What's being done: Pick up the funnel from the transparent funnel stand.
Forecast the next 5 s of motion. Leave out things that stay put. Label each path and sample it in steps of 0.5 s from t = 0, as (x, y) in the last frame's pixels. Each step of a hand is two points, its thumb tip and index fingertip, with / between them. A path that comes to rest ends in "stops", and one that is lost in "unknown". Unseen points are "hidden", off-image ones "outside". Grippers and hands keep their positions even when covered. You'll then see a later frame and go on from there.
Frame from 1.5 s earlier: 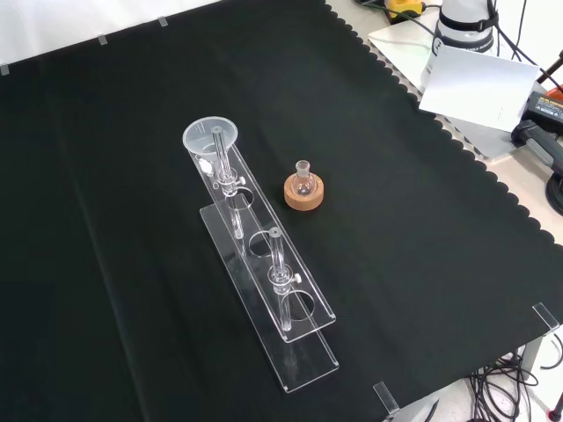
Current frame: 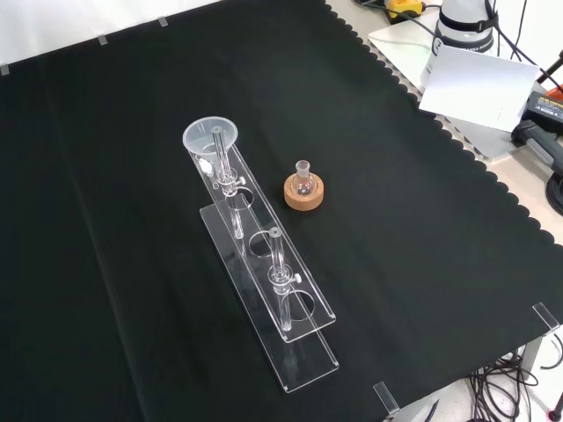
five-fingered robot hand: outside outside outside (241, 48)/(168, 34) (246, 75)/(169, 64) (252, 97)/(169, 91) (256, 115)/(172, 116) (259, 132)/(174, 139) (259, 143)/(175, 152) stops

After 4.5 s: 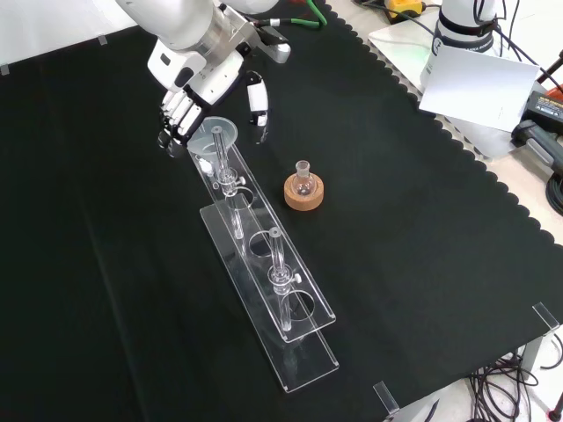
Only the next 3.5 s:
translucent plastic funnel: (210, 141) (210, 141) (210, 141) (210, 141) (217, 139) (217, 128) (220, 103) (227, 73)
five-fingered robot hand: (259, 142)/(177, 156) (255, 143)/(174, 156) (252, 145)/(172, 160) (249, 149)/(173, 164) (250, 149)/(184, 159) (249, 142)/(184, 145) (252, 119)/(185, 119) (259, 93)/(190, 88)

